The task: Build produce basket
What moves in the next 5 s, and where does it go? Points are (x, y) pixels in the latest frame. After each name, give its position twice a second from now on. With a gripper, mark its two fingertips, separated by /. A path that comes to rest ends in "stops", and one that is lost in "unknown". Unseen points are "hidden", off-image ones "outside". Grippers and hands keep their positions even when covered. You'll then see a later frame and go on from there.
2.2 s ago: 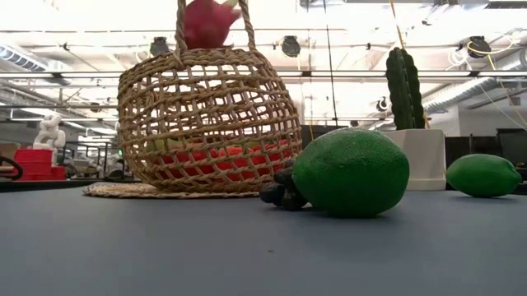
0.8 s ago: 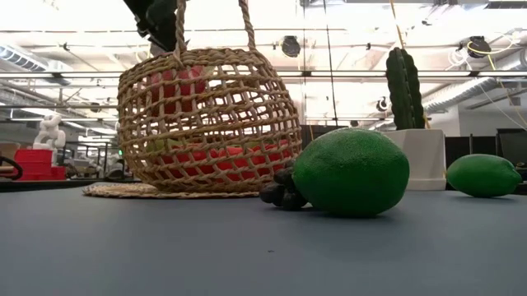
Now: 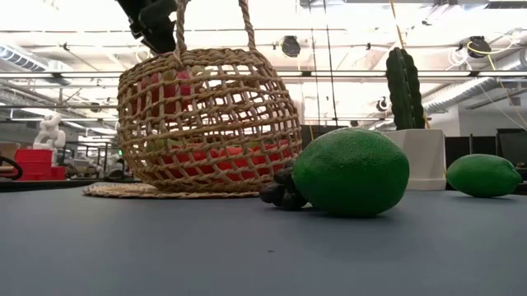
pink dragon fruit: (165, 94) (164, 110) (164, 126) stops
robot's left gripper: (181, 68)/(182, 68) (180, 69)/(184, 68) (199, 42)/(205, 37) outside outside outside outside outside stops
robot's right gripper: outside outside outside outside outside/(387, 43) (397, 34)/(362, 77) (362, 114)/(334, 130) (355, 106)/(322, 121) (354, 119)/(326, 132) (378, 159)/(333, 158) (375, 166)/(328, 164)

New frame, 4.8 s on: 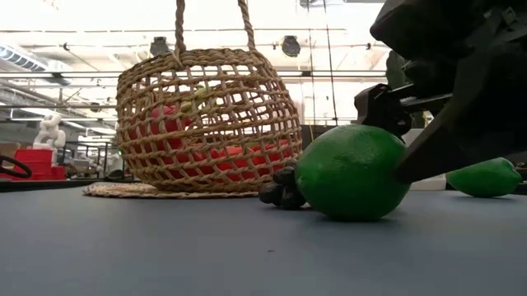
green lime: (353, 173) (357, 172) (354, 99) (352, 55) hidden hidden hidden hidden hidden hidden hidden
robot's right gripper: (384, 159)/(335, 159) (379, 175)/(329, 172) (374, 145)/(330, 153) outside/(325, 41) outside outside outside outside outside outside outside

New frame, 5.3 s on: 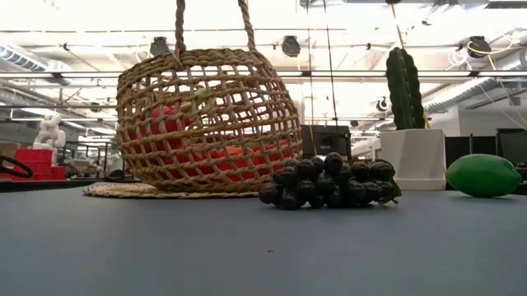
robot's right gripper: outside outside outside outside outside outside outside outside/(320, 4) outside/(315, 9) stops

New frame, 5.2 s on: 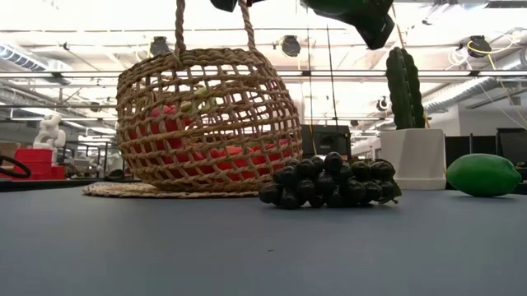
green lime: (334, 2) (334, 1) (335, 0) (335, 0) hidden hidden hidden (198, 21) (201, 63) (204, 75) (209, 138)
robot's left gripper: outside outside outside outside outside outside outside (196, 14)/(208, 14) (200, 60)/(214, 61) (200, 75)/(215, 78) (199, 73)/(219, 75)
robot's right gripper: outside/(313, 8) outside/(311, 8) outside outside outside outside outside outside stops

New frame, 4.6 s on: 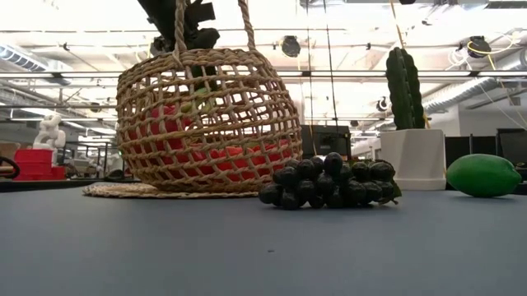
green lime: (204, 76) (209, 138) stops
robot's left gripper: (200, 75)/(216, 79) (200, 67)/(220, 67) (202, 14)/outside outside outside stops
robot's right gripper: outside outside outside outside/(380, 24) outside/(454, 71) outside outside outside outside outside outside

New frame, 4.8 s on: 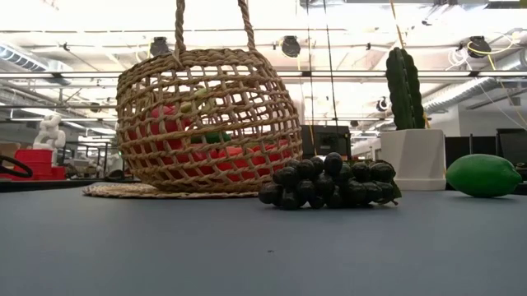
robot's right gripper: outside outside outside/(480, 19) outside outside outside outside outside outside outside outside

